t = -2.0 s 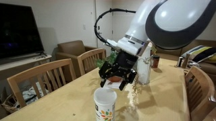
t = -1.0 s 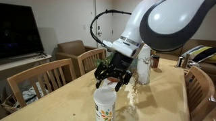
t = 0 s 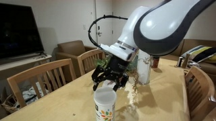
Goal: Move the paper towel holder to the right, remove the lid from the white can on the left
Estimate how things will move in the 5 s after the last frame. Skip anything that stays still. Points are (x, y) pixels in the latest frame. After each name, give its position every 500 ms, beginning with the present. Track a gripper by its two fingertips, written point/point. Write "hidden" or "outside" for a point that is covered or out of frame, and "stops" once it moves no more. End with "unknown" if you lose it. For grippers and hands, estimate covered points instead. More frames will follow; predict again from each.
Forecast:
gripper: (95, 89)/(112, 92) (95, 89)/(112, 92) (95, 88)/(112, 91) (94, 87)/(111, 91) (93, 87)/(110, 90) (93, 86)/(111, 89) (94, 85)/(111, 89) (92, 83)/(110, 87) (98, 83)/(114, 88) (101, 86)/(117, 90) (99, 90)/(115, 94)

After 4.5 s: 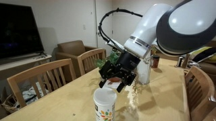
translucent plastic lid: (105, 96) (105, 96) (104, 96) (104, 96) (103, 97) (102, 98) stops
gripper: (102, 86)/(117, 90) (99, 90)/(115, 93) (97, 90)/(113, 93) (96, 90)/(112, 94) (96, 89)/(112, 93) (95, 86)/(111, 92) (94, 84)/(110, 89) (93, 82)/(109, 88) (94, 82)/(111, 87) (97, 82)/(113, 87) (96, 84)/(112, 89)

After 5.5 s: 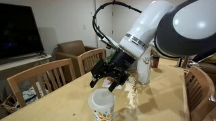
translucent plastic lid: (101, 99) (99, 100) (96, 101) (93, 101) (93, 102) (93, 102) (93, 102) hidden hidden hidden hidden
gripper: (93, 86)/(109, 90) (91, 87)/(107, 90) (87, 89)/(104, 91) (84, 88)/(102, 90) (85, 87)/(103, 89) (86, 87)/(104, 89) (84, 89)/(102, 90) (81, 90)/(100, 91) (81, 87)/(100, 89) (97, 77)/(114, 81) (115, 81)/(132, 83)

